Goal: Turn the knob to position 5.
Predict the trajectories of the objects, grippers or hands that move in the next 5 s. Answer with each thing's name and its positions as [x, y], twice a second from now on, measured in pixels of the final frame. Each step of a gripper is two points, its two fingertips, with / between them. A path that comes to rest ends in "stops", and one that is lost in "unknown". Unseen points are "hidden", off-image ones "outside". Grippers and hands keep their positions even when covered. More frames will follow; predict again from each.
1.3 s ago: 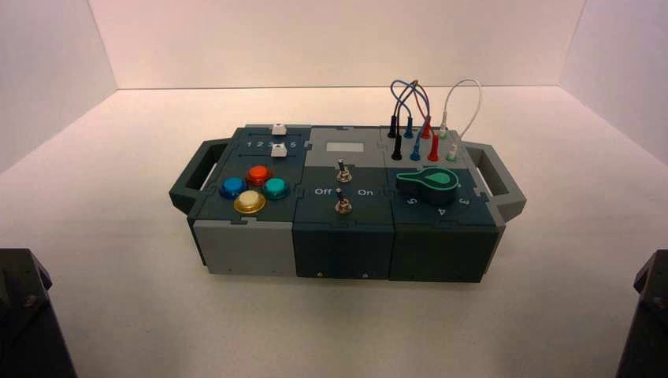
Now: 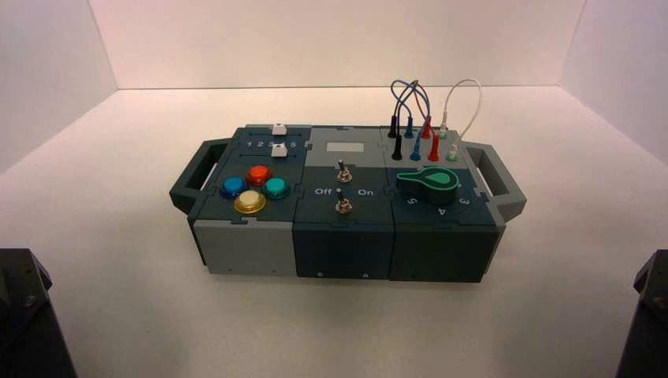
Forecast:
robot's left gripper: outside outside [217, 10]/[217, 10] [234, 60]/[234, 60] [250, 92]/[250, 92] stops
robot's right gripper: outside outside [509, 54]/[509, 54] [456, 102]/[457, 102] [419, 145]/[419, 145] [412, 162]/[412, 162] [394, 170]/[394, 170] [402, 178]/[402, 178] [403, 176]/[403, 176] [404, 179]/[405, 179] [398, 160]/[399, 160]

